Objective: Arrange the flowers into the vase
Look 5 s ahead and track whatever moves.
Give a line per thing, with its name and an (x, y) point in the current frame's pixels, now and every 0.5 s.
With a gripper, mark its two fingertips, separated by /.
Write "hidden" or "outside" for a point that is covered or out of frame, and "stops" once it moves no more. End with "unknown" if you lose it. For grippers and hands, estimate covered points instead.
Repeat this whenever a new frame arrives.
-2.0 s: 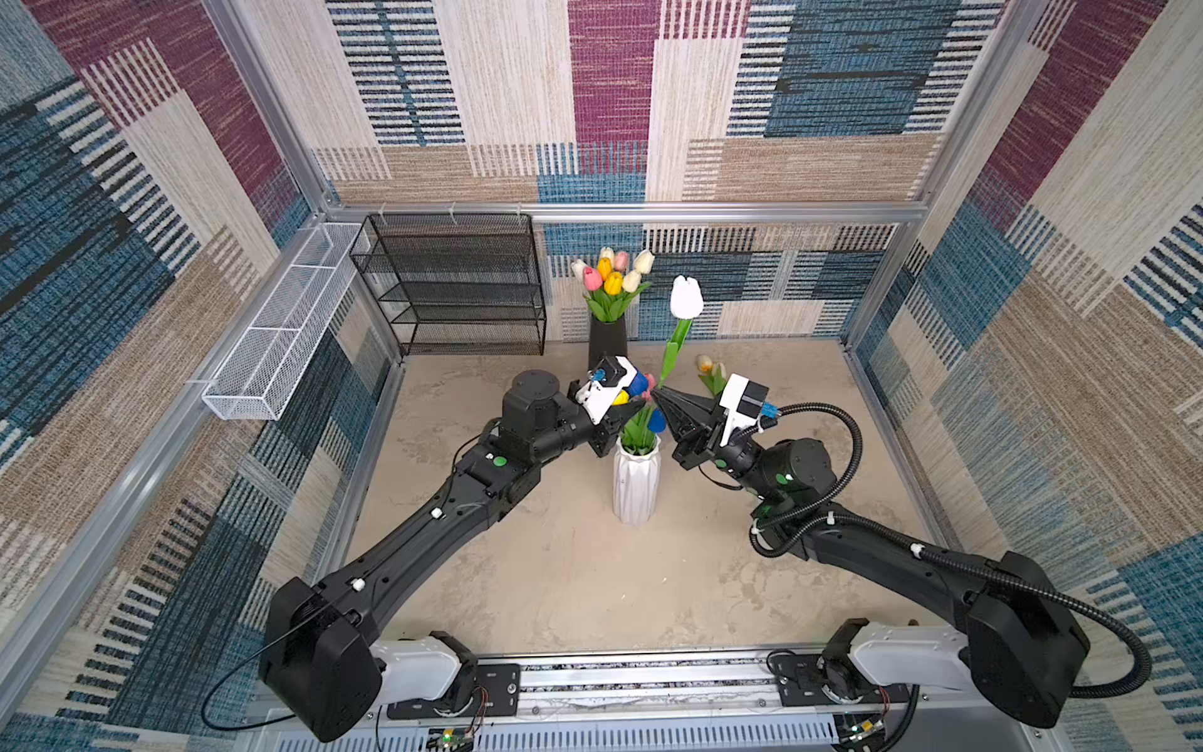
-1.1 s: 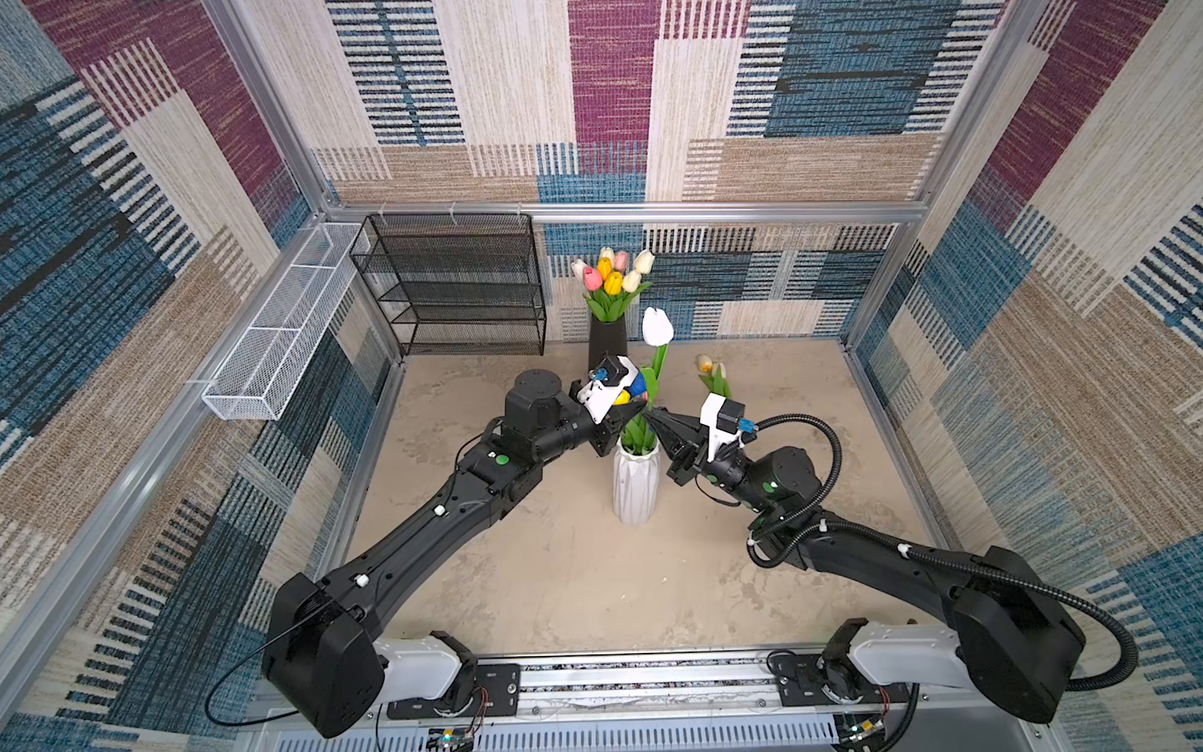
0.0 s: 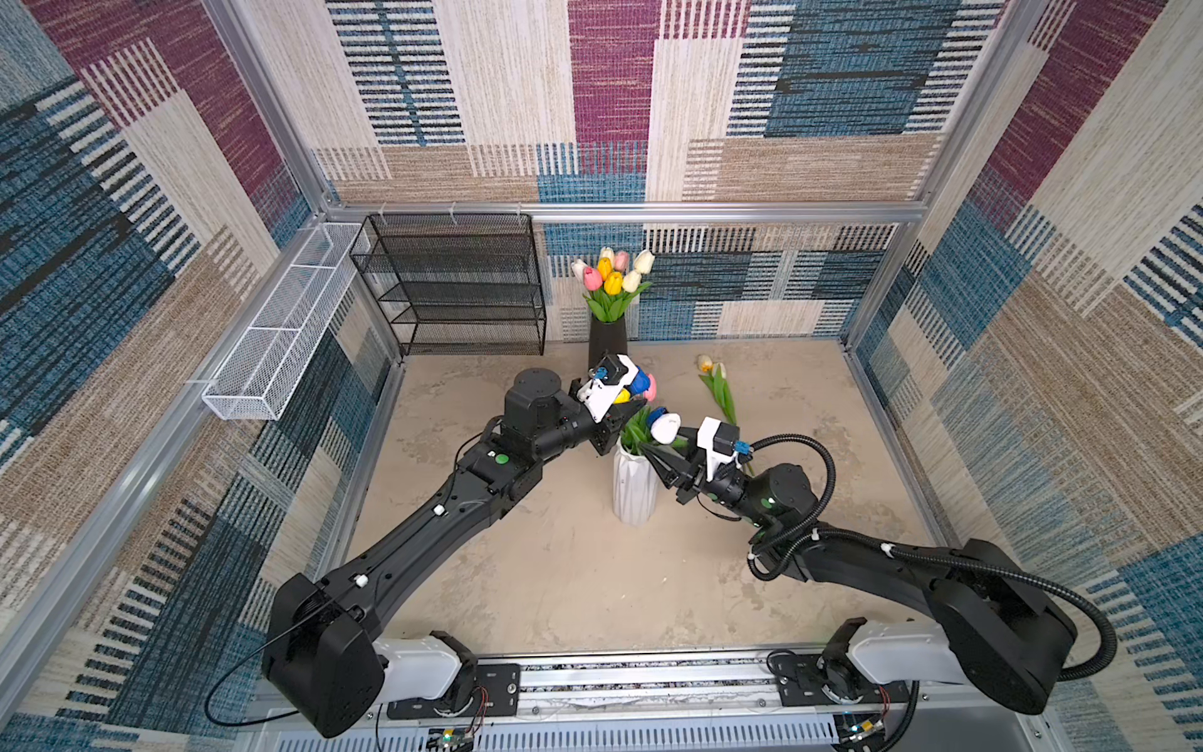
cream tulip: (729, 415) (729, 415) (729, 415) (730, 415) (734, 412) (745, 386) (719, 365) (675, 367) (643, 362) (636, 367) (628, 381)
robot's right gripper: (640, 444)/(651, 425) (679, 424)/(707, 394) (749, 381)/(756, 382) (735, 418)/(744, 419) (735, 420)/(736, 420) (748, 394)/(749, 394) (721, 370)/(722, 369) (682, 400)/(682, 400) (639, 383)/(639, 383) (643, 381)/(644, 381) (630, 400)/(631, 399)

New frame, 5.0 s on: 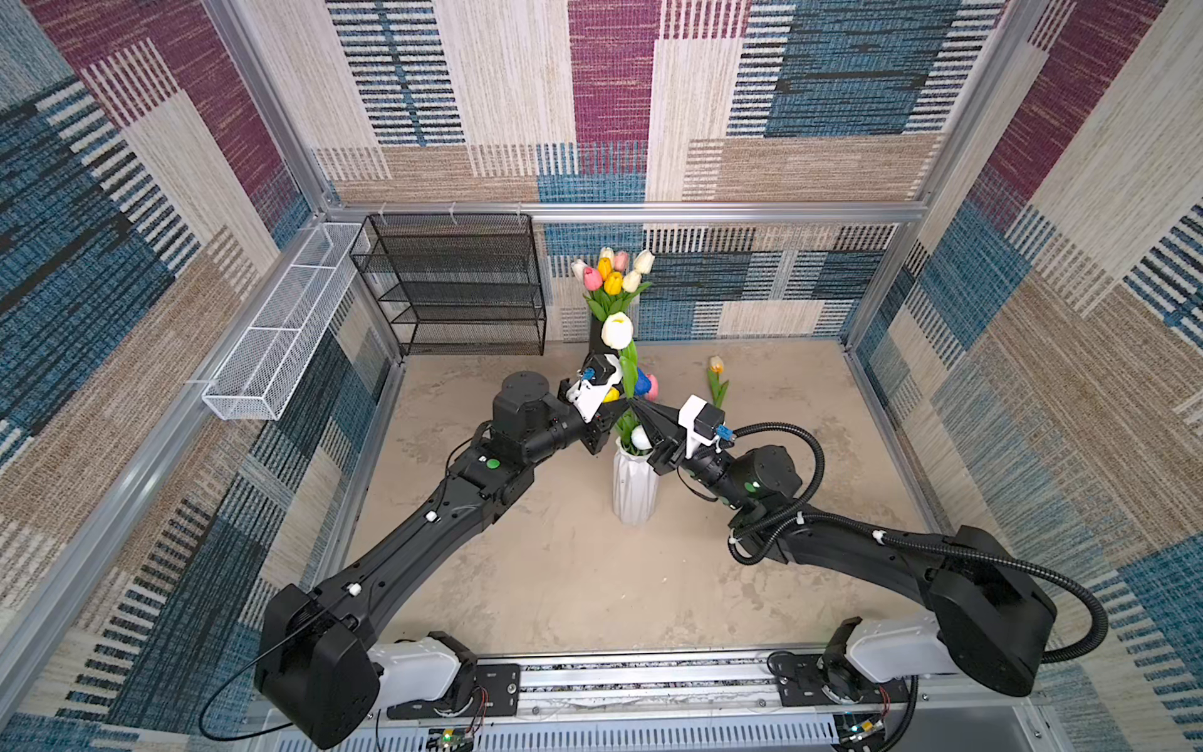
cream tulip: (628, 382) (635, 380) (667, 380) (662, 385) (663, 385) (664, 385) (658, 393) (658, 394) (661, 391) (651, 413) (648, 423)
robot's right gripper: (630, 401)/(632, 399) (642, 395)/(647, 390) (659, 407)/(663, 403) (646, 427)/(657, 413) (675, 436)/(691, 414) (673, 381)/(688, 360) (659, 383)/(661, 376) (661, 376)/(661, 375) (655, 379)/(656, 378) (639, 427)/(642, 417) (674, 396)/(694, 365)

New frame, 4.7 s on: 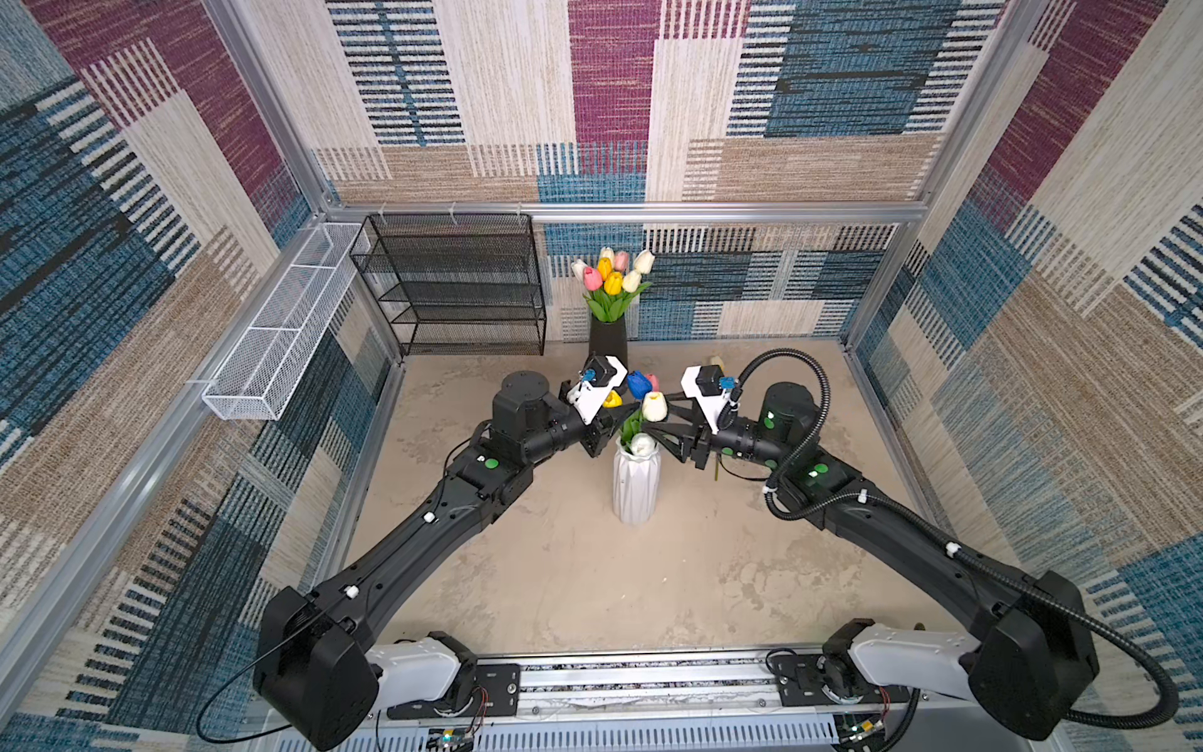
pale peach tulip: (716, 410) (716, 410) (716, 410) (716, 410) (728, 389) (743, 363) (758, 337) (765, 335) (762, 336) (721, 342) (693, 350)
robot's left gripper: (625, 390)/(638, 405) (626, 391)/(639, 406) (615, 383)/(640, 415) (568, 383)/(605, 428) (561, 453)/(594, 493) (590, 425)/(621, 459) (616, 423)/(644, 464) (634, 411)/(657, 445) (638, 413)/(651, 430) (633, 412)/(643, 424) (631, 411)/(641, 423)
robot's right gripper: (642, 425)/(654, 400) (719, 357)/(740, 343) (725, 420)/(746, 422) (711, 433)/(731, 434) (722, 424)/(723, 424) (741, 371)/(742, 371) (733, 380)/(733, 379) (742, 375)/(742, 374) (733, 378)/(733, 378) (695, 384)/(695, 384) (673, 384)/(674, 384)

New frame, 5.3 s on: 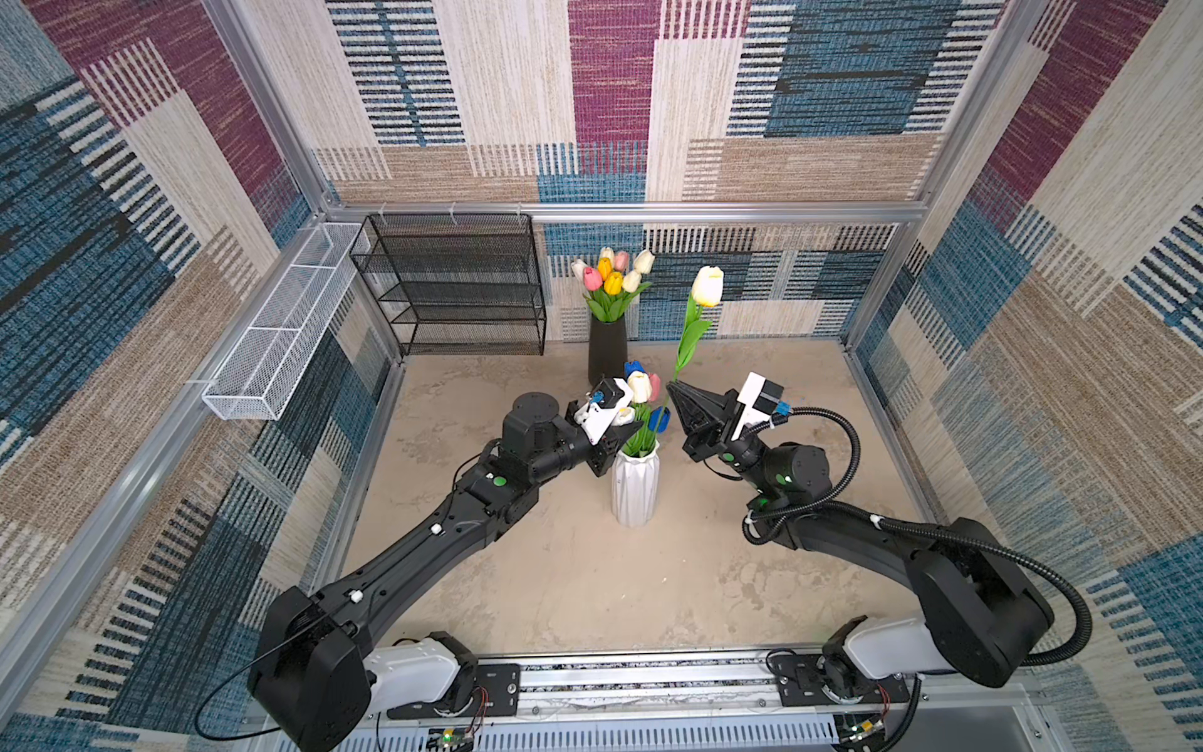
white tulip: (632, 434) (632, 434) (632, 434) (632, 434) (632, 434) (633, 436) (652, 405) (670, 373) (688, 342) (687, 308) (682, 292)
cream tulip: (639, 410) (641, 410) (641, 410) (641, 410) (641, 410) (643, 412) (662, 381) (682, 350) (701, 319) (698, 290) (692, 274)
pale peach tulip: (684, 353) (678, 370) (668, 390) (664, 414) (654, 421) (656, 421) (674, 391) (691, 360) (709, 330) (705, 298) (699, 283)
white ribbed vase: (635, 481) (635, 481) (635, 481) (635, 481) (635, 481) (635, 481) (648, 452) (661, 423) (674, 393) (677, 359) (679, 345)
yellow tulip: (630, 414) (630, 414) (630, 414) (630, 414) (630, 414) (626, 414) (644, 382) (662, 349) (681, 317) (682, 286) (680, 272)
robot's left gripper: (631, 411)/(641, 423) (633, 411)/(643, 423) (636, 411)/(645, 423) (636, 411)/(646, 422) (635, 411)/(645, 425) (608, 411)/(642, 456) (568, 469)/(605, 510) (567, 472)/(605, 509) (561, 466)/(601, 501) (550, 455)/(593, 486) (543, 453)/(588, 482)
robot's right gripper: (670, 384)/(671, 384) (665, 398)/(666, 397) (655, 429)/(656, 428) (652, 443)/(657, 435) (658, 458)/(681, 424) (663, 476)/(692, 434) (638, 487)/(662, 448) (625, 478)/(642, 445) (647, 426)/(669, 401) (669, 333)/(695, 317) (668, 337)/(699, 320)

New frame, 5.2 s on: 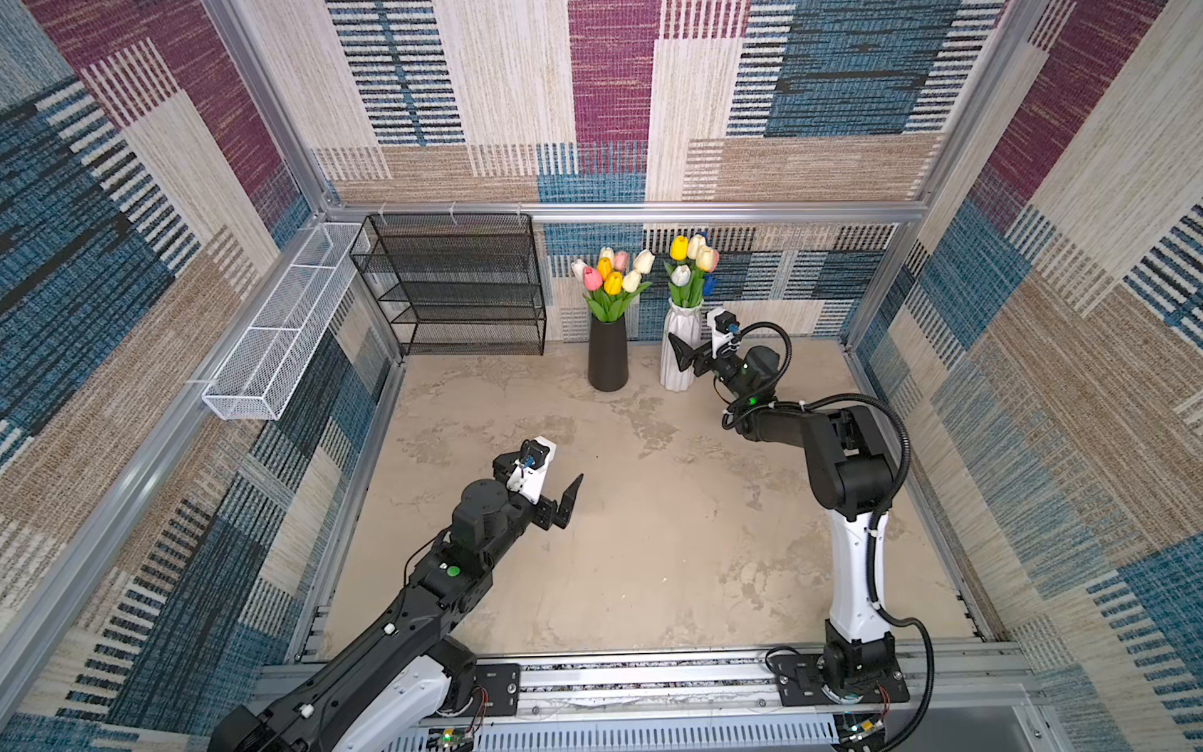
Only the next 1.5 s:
robot's left gripper: (533, 450)/(579, 476) (455, 461)/(508, 462) (462, 479)/(509, 481) (460, 439)/(508, 444)
robot's right gripper: (673, 333)/(708, 314) (716, 362)/(760, 347) (767, 450)/(817, 450) (777, 432)/(824, 430)

